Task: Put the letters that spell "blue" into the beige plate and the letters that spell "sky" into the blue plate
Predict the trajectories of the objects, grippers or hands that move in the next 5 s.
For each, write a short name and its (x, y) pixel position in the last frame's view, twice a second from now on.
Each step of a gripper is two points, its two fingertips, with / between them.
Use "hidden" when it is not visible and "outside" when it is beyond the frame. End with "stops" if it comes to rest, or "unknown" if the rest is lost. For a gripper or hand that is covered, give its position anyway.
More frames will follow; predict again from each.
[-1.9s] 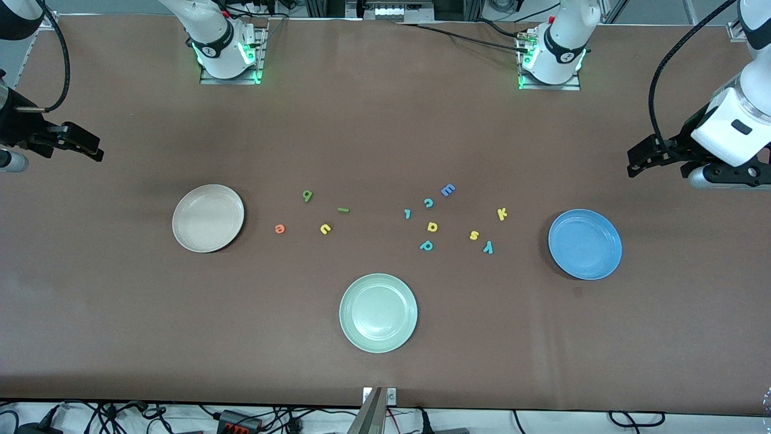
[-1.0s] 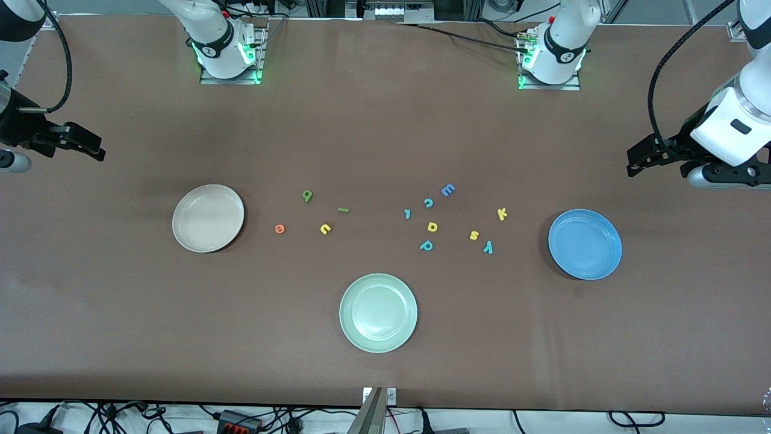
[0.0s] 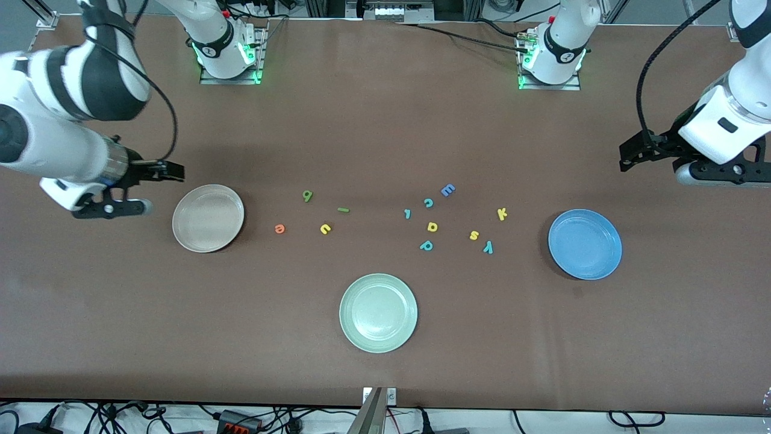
robot's left gripper: (621, 167)/(670, 169) (568, 173)/(611, 179) (519, 216)/(554, 219) (491, 211)/(522, 210) (491, 212)/(517, 211) (492, 212)/(512, 211) (497, 212)/(505, 212) (507, 212)/(515, 211) (563, 227)/(572, 229) (578, 234)/(593, 239) (545, 235)/(578, 246)
robot's right gripper: (142, 182)/(181, 179) (198, 204)/(235, 197) (235, 228)/(268, 220) (266, 232)/(295, 222) (271, 231)/(293, 224) (277, 229)/(286, 226) (250, 230)/(260, 228) (206, 210)/(216, 209) (201, 213)/(216, 212) (226, 210)/(259, 208) (294, 195)/(323, 182)

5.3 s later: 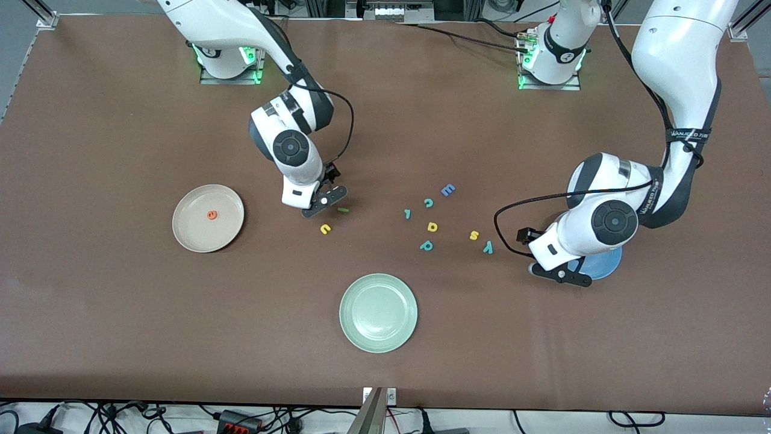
robot's left gripper: (524, 241)/(559, 249) (500, 248)/(533, 251) (482, 251)/(514, 254) (478, 248)/(505, 250) (482, 249)/(496, 251) (485, 250)/(494, 251) (504, 250)/(513, 251) (573, 252)/(582, 254) (580, 242)/(596, 246) (567, 240)/(599, 250) (543, 239)/(577, 246)
robot's right gripper: (302, 198)/(329, 182) (290, 194)/(320, 194) (291, 191)/(316, 197) (299, 192)/(314, 196) (302, 193)/(311, 196) (292, 199)/(301, 201) (223, 206)/(232, 208) (220, 209)/(229, 211) (209, 214)/(227, 216) (221, 218)/(253, 215) (280, 217)/(308, 198)

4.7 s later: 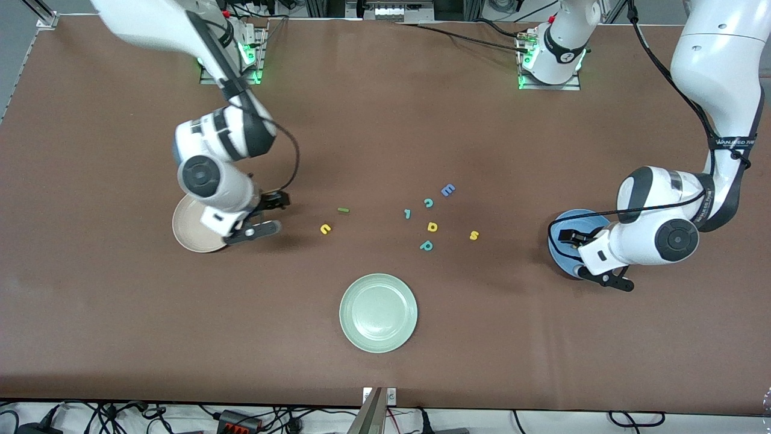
green letter l: (343, 210) (343, 210) hidden hidden hidden hidden hidden hidden hidden hidden (201, 216)
robot's left gripper: (563, 240)/(595, 249) (534, 242)/(568, 247) (527, 243)/(561, 245) (538, 248)/(573, 249) (534, 250)/(569, 250) (492, 235)/(528, 237) (463, 232)/(495, 235) (461, 230)/(490, 233) (463, 234)/(482, 236) (470, 236)/(479, 237) (484, 239)/(492, 240)
robot's right gripper: (249, 215)/(281, 206) (292, 226)/(315, 202) (332, 221)/(344, 201) (340, 216)/(346, 201) (339, 217)/(345, 202) (342, 214)/(346, 203) (343, 211)/(344, 208) (299, 212)/(302, 210) (218, 210)/(221, 209) (194, 213)/(197, 212) (179, 225)/(202, 216)

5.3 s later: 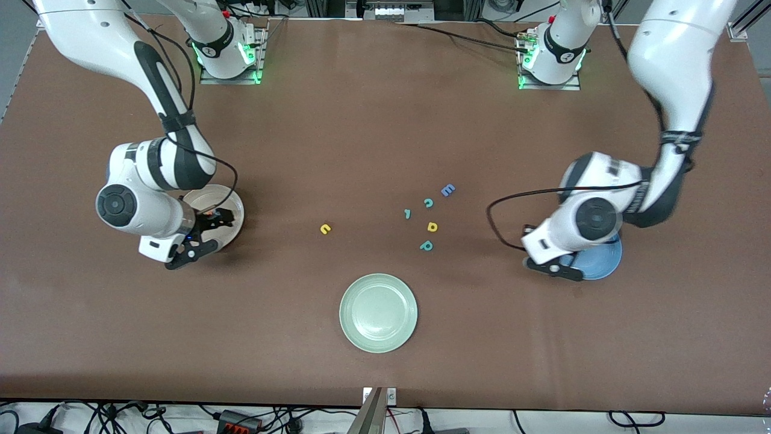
robot's left gripper: (539, 240)/(547, 242) (580, 237)/(593, 243) (581, 244)/(616, 257) (582, 241)/(620, 251) (607, 236)/(648, 245) (653, 238)/(703, 245) (668, 226)/(723, 233) (641, 193)/(692, 203) (650, 170)/(699, 172) (642, 162)/(691, 165) (643, 161)/(691, 164)
robot's right gripper: (200, 238)/(230, 224) (243, 241)/(273, 226) (295, 240)/(321, 221) (309, 240)/(331, 220) (314, 234)/(331, 219) (316, 233)/(329, 222) (318, 233)/(330, 223) (321, 231)/(327, 225) (314, 236)/(320, 230) (258, 238)/(266, 233) (203, 220)/(211, 217)

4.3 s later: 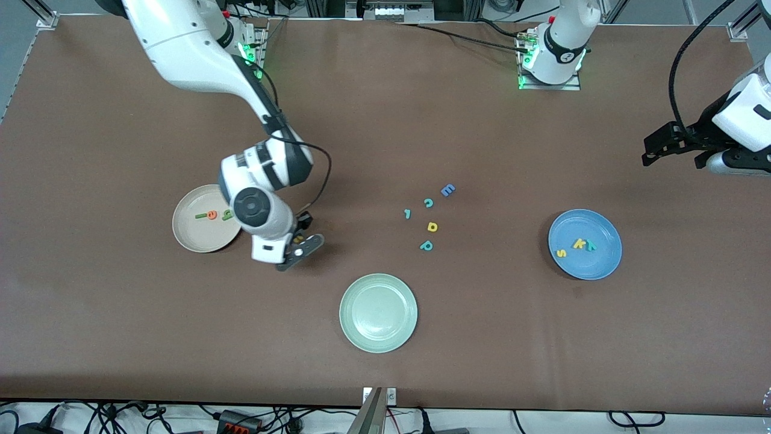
robot's right gripper: (290, 239)/(297, 233) (215, 230)/(223, 227) (209, 209)/(217, 205) (197, 215)/(219, 207) (140, 218)/(179, 211) (64, 217)/(111, 214) outside/(48, 179) (16, 174)/(63, 178) (29, 153)/(76, 157) stops

